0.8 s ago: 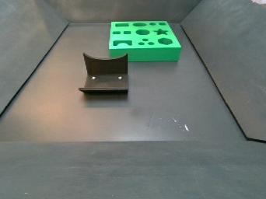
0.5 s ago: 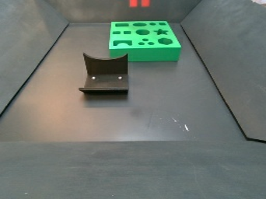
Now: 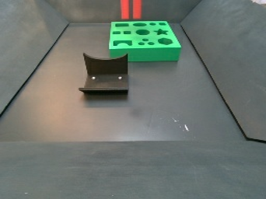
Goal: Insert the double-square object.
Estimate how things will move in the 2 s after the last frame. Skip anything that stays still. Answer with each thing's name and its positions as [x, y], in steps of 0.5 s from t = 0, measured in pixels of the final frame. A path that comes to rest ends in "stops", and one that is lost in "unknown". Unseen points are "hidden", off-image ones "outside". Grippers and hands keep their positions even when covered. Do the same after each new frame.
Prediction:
red double-square peg: [131, 9] [127, 12] [121, 15] [120, 15] [119, 16]

